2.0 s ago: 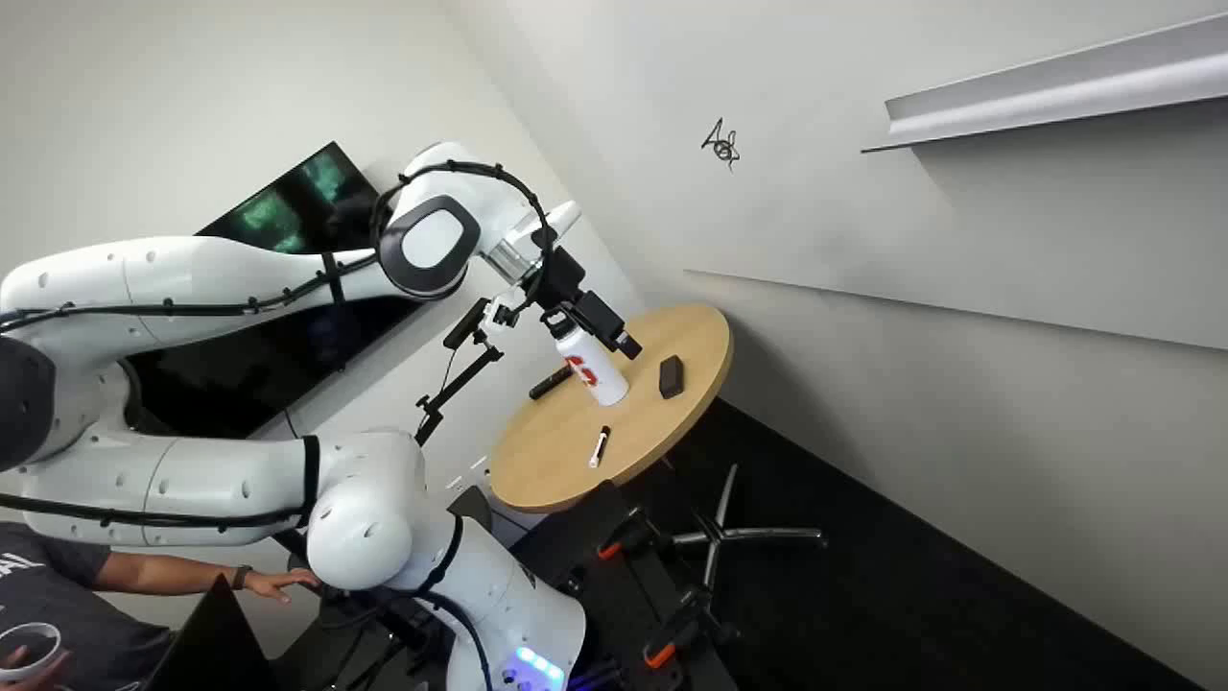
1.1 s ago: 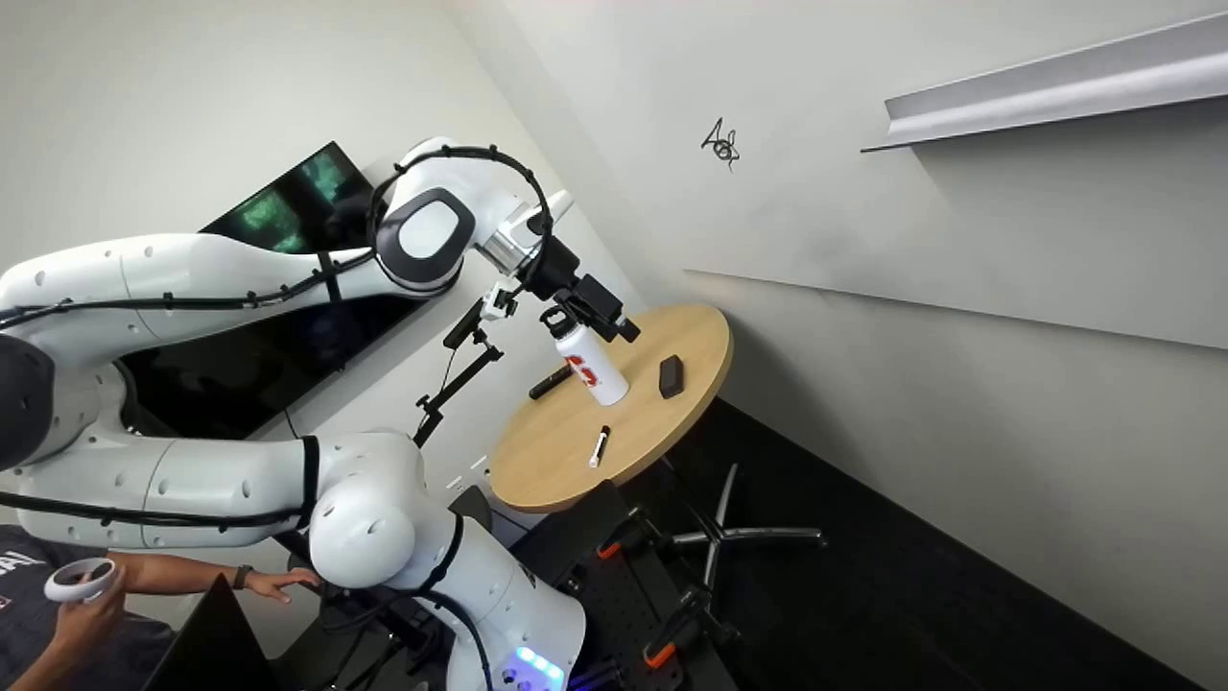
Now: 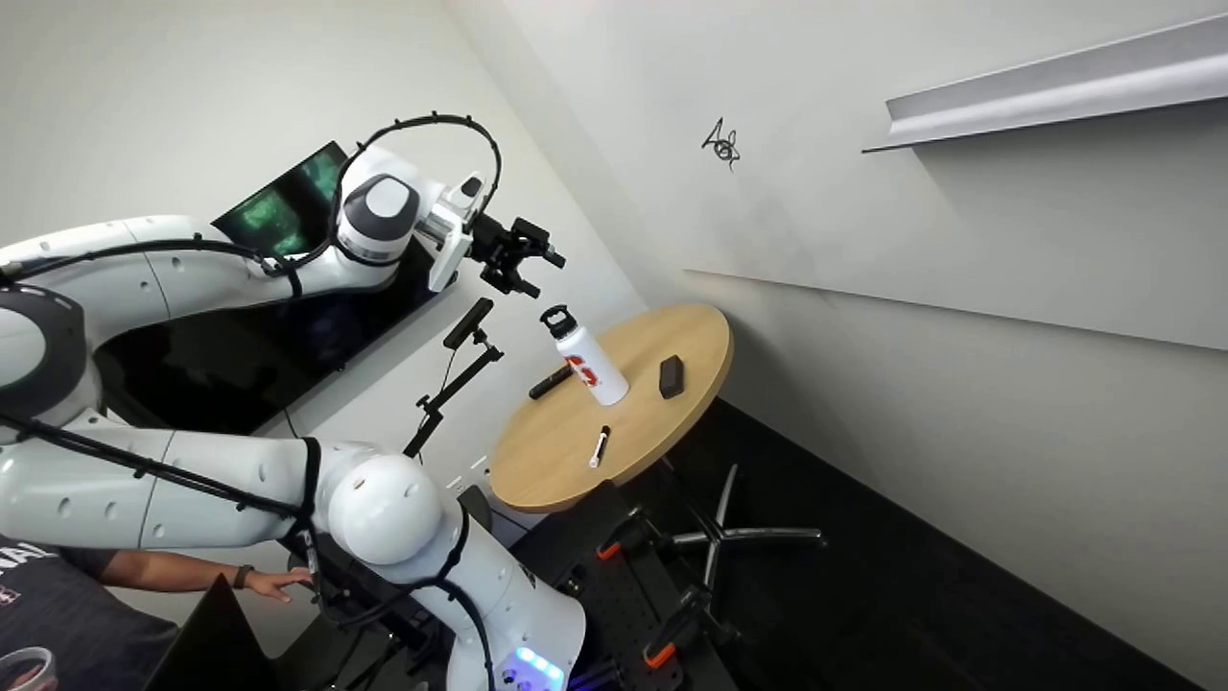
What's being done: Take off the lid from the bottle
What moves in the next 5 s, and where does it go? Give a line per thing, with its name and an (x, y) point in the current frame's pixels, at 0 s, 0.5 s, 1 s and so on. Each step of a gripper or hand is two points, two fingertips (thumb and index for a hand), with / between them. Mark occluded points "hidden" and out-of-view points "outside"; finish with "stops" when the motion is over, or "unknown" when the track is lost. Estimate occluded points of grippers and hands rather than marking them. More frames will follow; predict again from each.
human hand on the left: (33, 668)/(56, 678) (71, 604)/(110, 587) (44, 621)/(76, 616) (17, 639)/(41, 645) (37, 622)/(72, 617) (64, 603)/(107, 589) (63, 618)/(104, 602) (65, 625)/(104, 612) (71, 628)/(108, 620) (73, 629)/(110, 626) (49, 628)/(87, 623)
gripper: (563, 264)/(540, 293) (555, 264)/(527, 297) (540, 265)/(513, 297) (531, 278)/(506, 307) (534, 279)/(510, 307) (541, 286)/(520, 309) (543, 296)/(526, 317) (552, 292)/(536, 314) (561, 297)/(546, 317) (562, 307)/(556, 315) (560, 309)/(557, 314)

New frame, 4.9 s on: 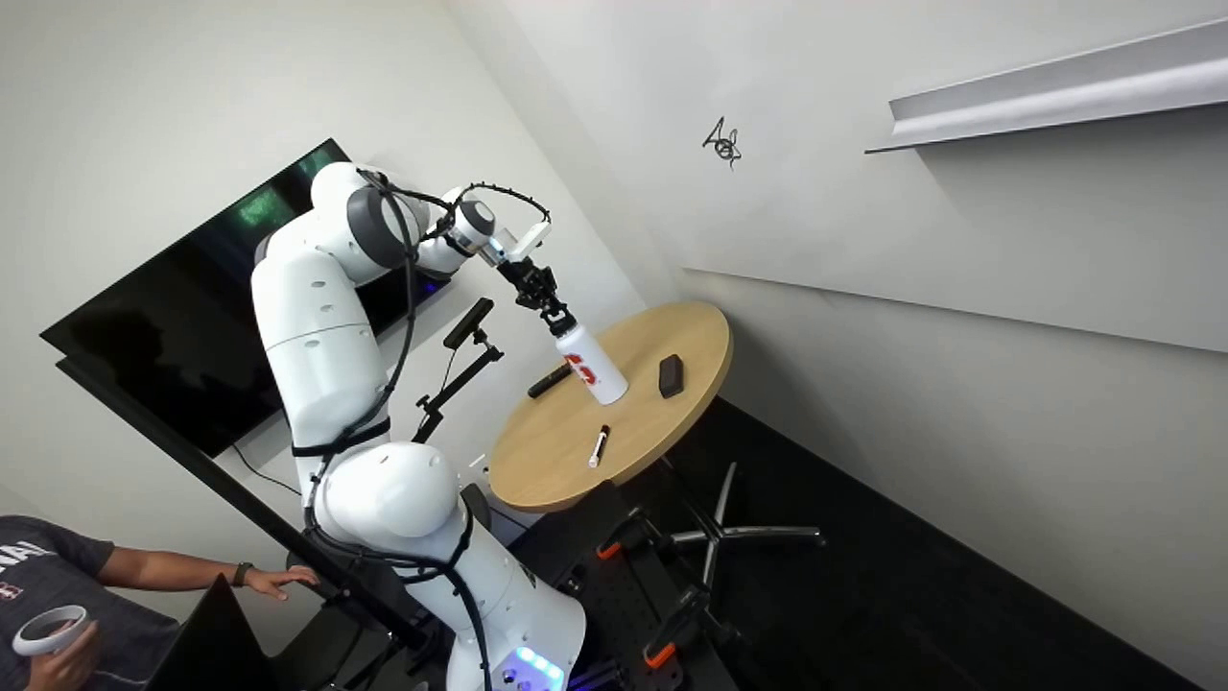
black bottle lid: (558, 321) (555, 319) (555, 303) (555, 287) (587, 301) (610, 343) (616, 386) (615, 406) (617, 417) (623, 427) (626, 434)
human hand on the left: (58, 628)/(96, 624) (25, 628)/(62, 622) outside outside outside outside outside outside outside outside outside
gripper: (561, 309)/(557, 314) (556, 307)/(553, 312) (543, 299)/(540, 304) (553, 275)/(548, 281) (586, 288)/(580, 295) (611, 334)/(605, 340) (617, 380)/(610, 385) (612, 401)/(605, 406) (615, 410)/(608, 414) (621, 419)/(614, 423) (623, 424)/(608, 433)

